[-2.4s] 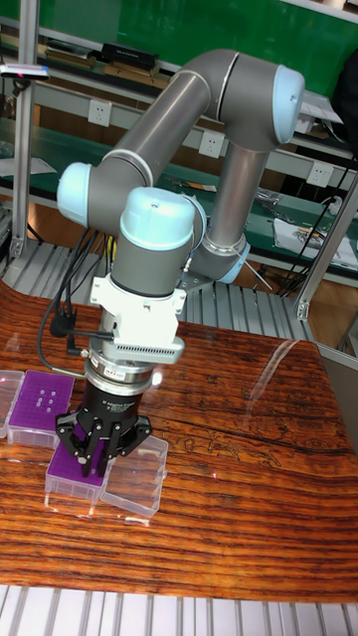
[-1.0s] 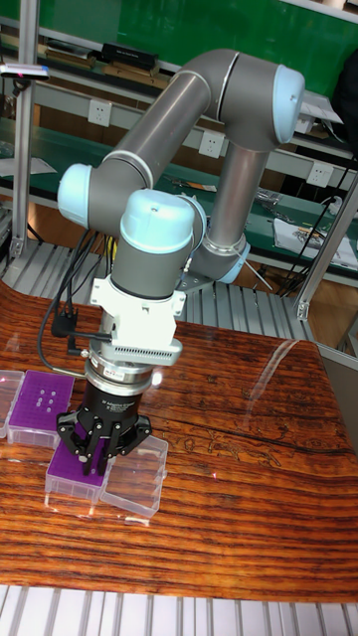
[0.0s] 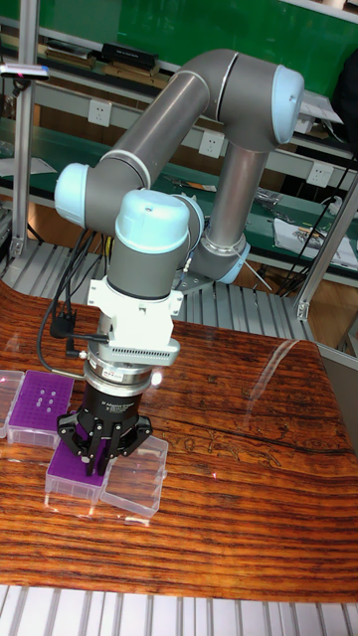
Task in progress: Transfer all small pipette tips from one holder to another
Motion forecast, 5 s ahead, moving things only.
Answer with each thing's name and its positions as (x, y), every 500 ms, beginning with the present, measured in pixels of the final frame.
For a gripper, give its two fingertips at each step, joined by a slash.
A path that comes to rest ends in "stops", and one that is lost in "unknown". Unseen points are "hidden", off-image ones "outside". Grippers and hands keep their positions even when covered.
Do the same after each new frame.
small clear pipette tip: (93, 474) (93, 475) (93, 475) (92, 475) (89, 474) (86, 471) (83, 460) (80, 450) (69, 435) (55, 418) (45, 405)
black two-finger gripper: (89, 475)/(101, 475) (89, 476)/(99, 476) (89, 477)/(98, 477) (88, 476)/(96, 477) (85, 474)/(93, 475) (82, 470)/(90, 472) (80, 459)/(87, 460) (78, 447)/(85, 449) (67, 432)/(74, 433) (53, 415)/(60, 417) (42, 402)/(49, 404)

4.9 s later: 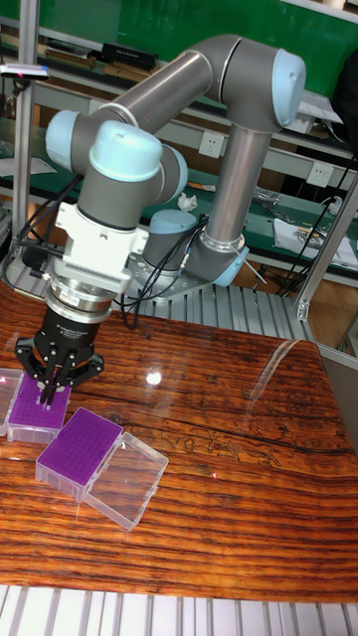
black two-finger gripper: (42, 402)/(49, 404) (41, 401)/(48, 403) (40, 400)/(46, 401) (38, 402)/(45, 402) (38, 403)/(45, 403) (39, 404)/(46, 404) (40, 405)/(46, 405) (39, 407)/(46, 408) (38, 410)/(45, 410) (39, 410)/(46, 411) (39, 407)/(48, 407)

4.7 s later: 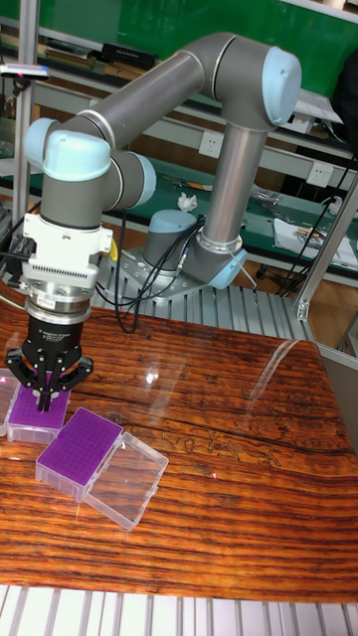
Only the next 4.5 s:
purple tip holder with clear lid: (30, 406) (32, 402) (32, 399) (32, 399) (33, 399) stops
black two-finger gripper: (40, 410)/(46, 411) (39, 405)/(49, 405) (38, 402)/(49, 402) (35, 401)/(46, 402) (57, 396)/(67, 398) (84, 391)/(94, 393) (111, 386)/(120, 388) (122, 398)/(131, 400) (135, 411)/(142, 413) (139, 415)/(144, 416)

